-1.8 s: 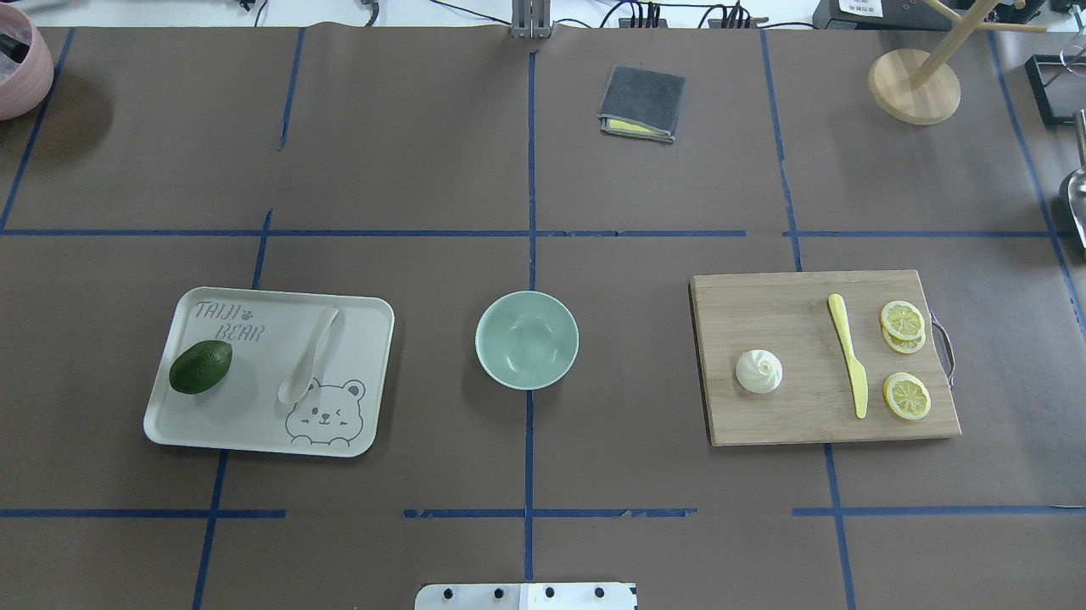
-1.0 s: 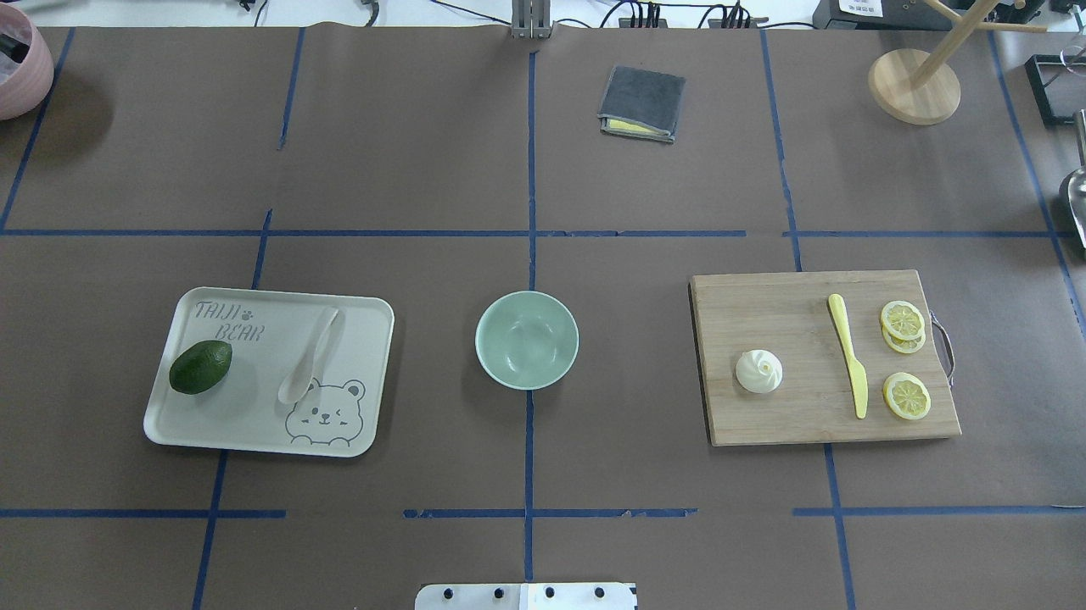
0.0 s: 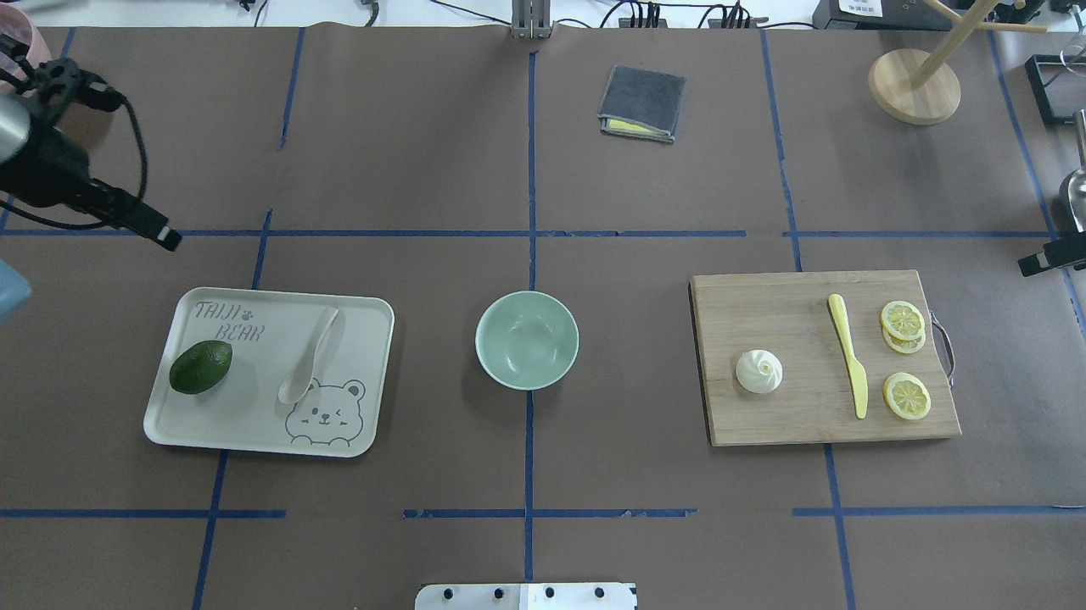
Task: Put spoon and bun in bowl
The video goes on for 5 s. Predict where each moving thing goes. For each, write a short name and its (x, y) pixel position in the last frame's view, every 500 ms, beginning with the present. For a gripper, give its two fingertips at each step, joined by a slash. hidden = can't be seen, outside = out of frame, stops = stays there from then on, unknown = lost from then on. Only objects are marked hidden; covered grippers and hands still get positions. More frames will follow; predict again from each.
white ceramic spoon: (309, 358) (309, 358) (309, 358) (309, 358) (310, 358) (309, 355) (373, 321) (490, 305) (520, 313) (530, 319) (533, 320)
robot's left gripper: (123, 225)/(174, 246) (267, 295)/(324, 316) (289, 327)/(338, 348) (299, 334)/(339, 351) (303, 337)/(335, 351) (318, 340)/(328, 344) (383, 305)/(393, 308) (493, 288)/(503, 290) (529, 292)/(539, 294) (500, 287)/(548, 295) (381, 238)/(434, 248)
robot's right gripper: (1025, 269)/(1074, 263) (1025, 269)/(1074, 264) (1027, 272)/(1076, 267) (1028, 274)/(1076, 269) (1027, 274)/(1076, 270) (1027, 275)/(1076, 270) (1026, 275)/(1075, 270) (1026, 275)/(1075, 270) (1024, 275)/(1073, 270) (996, 279)/(1044, 274) (863, 274)/(916, 280)

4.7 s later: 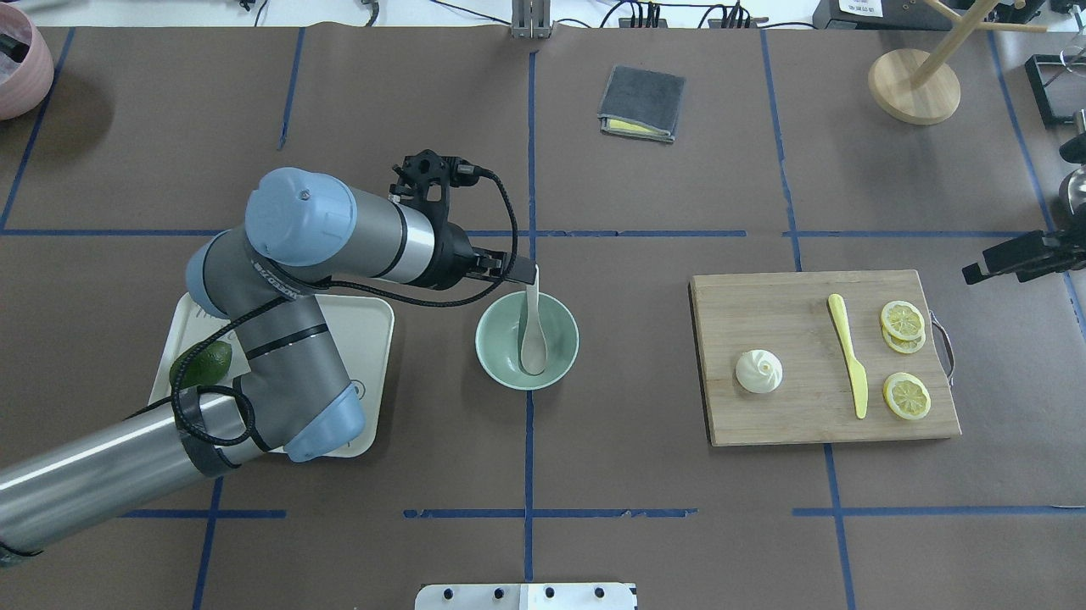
white steamed bun: (758, 371) (758, 371) (758, 371) (758, 371) (758, 371) (757, 371) (693, 345) (584, 324) (530, 336) (520, 351) (518, 354)
robot's left gripper: (474, 268)/(528, 276) (339, 238)/(390, 251) (315, 249)/(364, 265) (315, 248)/(365, 264) (315, 248)/(365, 264) (315, 248)/(365, 264) (300, 251)/(349, 267) (222, 249)/(273, 265) (214, 250)/(265, 265) (215, 250)/(265, 265) (167, 247)/(216, 270)
robot's right gripper: (965, 277)/(1015, 275) (806, 290)/(862, 297) (750, 347)/(808, 348) (735, 360)/(794, 360) (733, 370)/(787, 370) (741, 373)/(769, 373) (684, 348)/(712, 350) (558, 308)/(589, 318) (515, 331)/(545, 341) (503, 332)/(553, 348) (595, 299)/(657, 323)

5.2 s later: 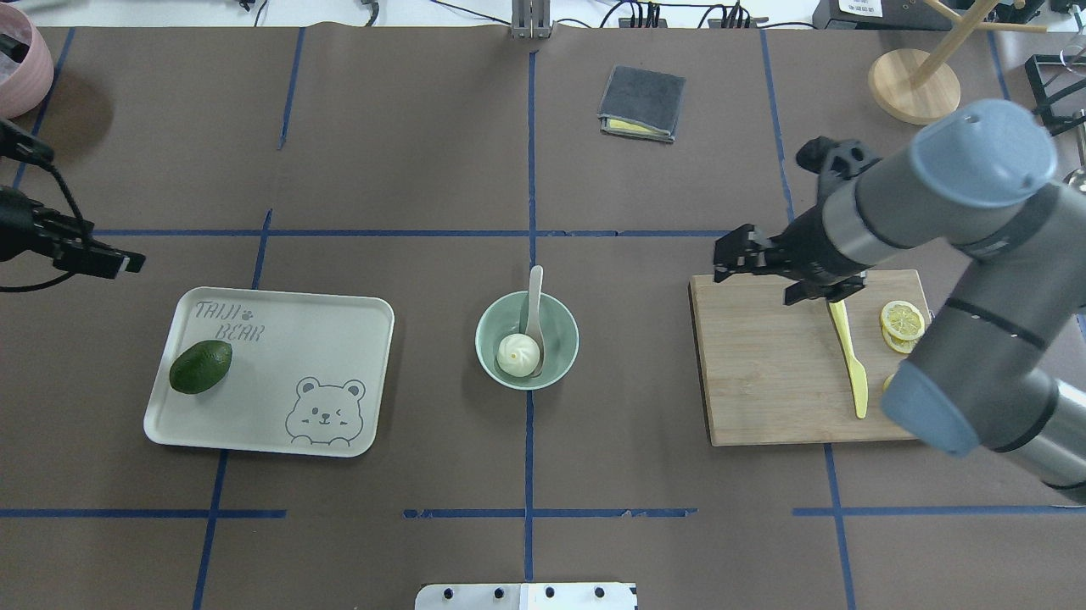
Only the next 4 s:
robot's left gripper: (92, 231)/(140, 262) outside outside outside outside outside outside outside outside
robot's right gripper: (716, 276)/(780, 296) (971, 215)/(1033, 220) outside outside outside outside outside outside outside

